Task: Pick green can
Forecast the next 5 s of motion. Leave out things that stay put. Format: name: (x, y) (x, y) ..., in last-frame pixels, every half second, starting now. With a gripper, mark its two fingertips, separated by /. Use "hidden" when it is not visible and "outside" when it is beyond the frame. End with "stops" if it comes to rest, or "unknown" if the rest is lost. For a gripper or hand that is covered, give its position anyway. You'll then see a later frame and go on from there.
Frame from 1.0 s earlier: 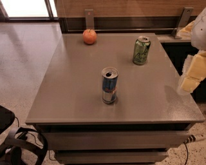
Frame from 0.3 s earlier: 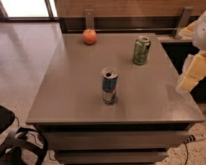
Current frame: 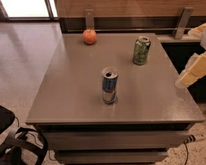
white gripper with cream fingers: (178, 85)/(189, 33) (180, 75)/(204, 34) (176, 68)/(205, 33) (162, 62)/(192, 34) (156, 59)/(184, 34) (152, 58)/(178, 33) (145, 57)/(170, 34) (141, 57)/(164, 36) (137, 57)/(156, 38) (135, 51)/(147, 41) (135, 50)/(145, 43)

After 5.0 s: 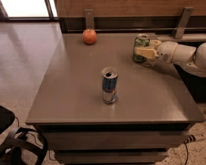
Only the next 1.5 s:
green soda can: (141, 48) (141, 48) (143, 44) (147, 38)
white gripper with cream fingers: (135, 50)/(145, 43) (136, 50)/(145, 43) (137, 47)/(147, 40) (142, 41)/(152, 33)

